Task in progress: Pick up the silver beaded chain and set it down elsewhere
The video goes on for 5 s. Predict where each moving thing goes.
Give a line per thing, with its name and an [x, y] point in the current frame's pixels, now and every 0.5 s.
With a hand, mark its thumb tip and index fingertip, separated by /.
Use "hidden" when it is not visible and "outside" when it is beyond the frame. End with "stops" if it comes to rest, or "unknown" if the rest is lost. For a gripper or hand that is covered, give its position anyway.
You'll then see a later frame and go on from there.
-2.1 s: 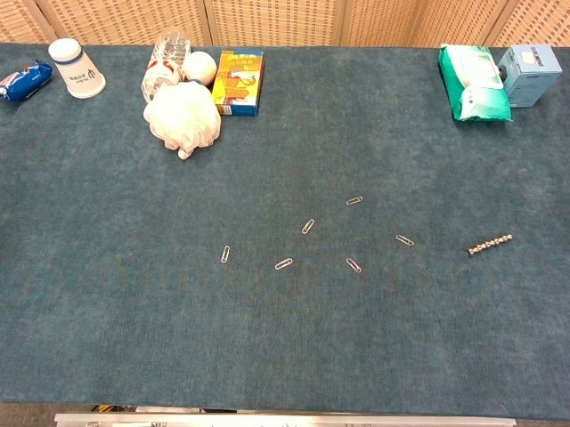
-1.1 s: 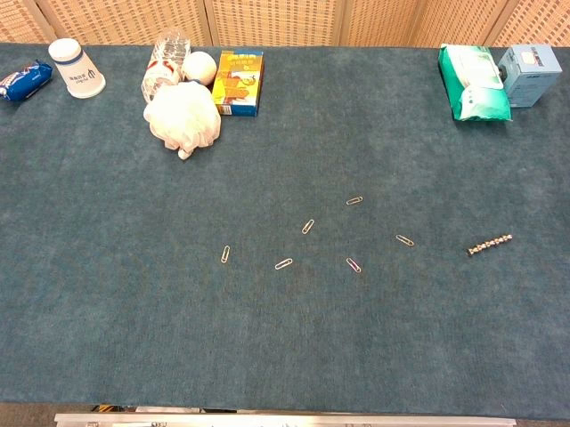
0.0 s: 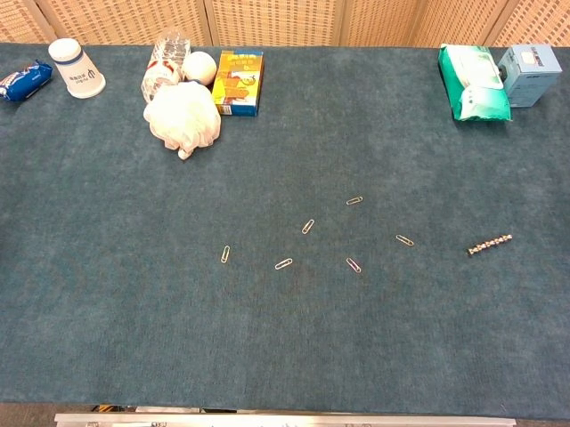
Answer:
right robot hand: outside outside [560, 226]/[550, 189] [552, 232]/[541, 200] [537, 241]/[526, 216] [520, 246]/[511, 227] [510, 246]/[502, 232] [507, 245]/[501, 232] [505, 245]/[499, 233] stops

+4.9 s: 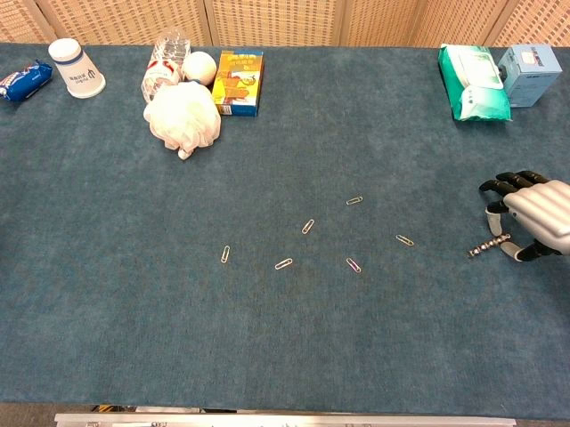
silver beaded chain: [489, 246] [487, 244] [482, 238] [472, 228] [448, 217] [428, 217] [419, 210] [405, 190] [383, 181] [371, 186] [370, 215]
silver paper clip: [405, 240] [405, 240] [405, 240] [405, 240] [405, 240] [404, 238] [398, 229] [386, 207] [366, 199] [354, 205] [353, 235]
silver paper clip: [354, 201] [354, 201] [354, 201] [354, 201] [354, 201] [354, 201] [354, 201] [354, 201] [359, 201] [352, 209] [351, 241]
right robot hand: [502, 245]/[497, 234] [502, 243]/[497, 232] [499, 236]/[494, 224] [489, 224]/[483, 213] [465, 212]/[459, 202] [444, 211]/[438, 202] [433, 205]/[428, 195] [420, 184]/[414, 175] [396, 175]/[392, 167] [383, 179]/[378, 171] [383, 208]/[377, 200]

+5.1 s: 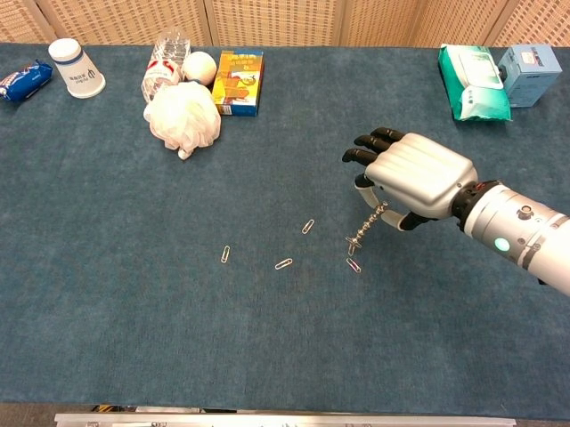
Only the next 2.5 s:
silver beaded chain: [370, 222] [370, 239] [380, 231] [407, 209] [440, 199] [449, 204]
silver paper clip: [354, 242] [355, 257] [363, 250] [388, 227] [418, 215] [435, 221]
silver paper clip: [352, 249] [354, 264] [361, 256] [386, 233] [415, 219] [435, 224]
purple paper clip: [354, 265] [353, 264] [362, 252] [387, 229] [417, 216] [435, 222]
right robot hand: [383, 214]/[377, 206] [383, 229]/[376, 222] [393, 222]/[386, 215] [422, 203]/[416, 195] [454, 194]/[449, 185] [484, 194]/[458, 136]

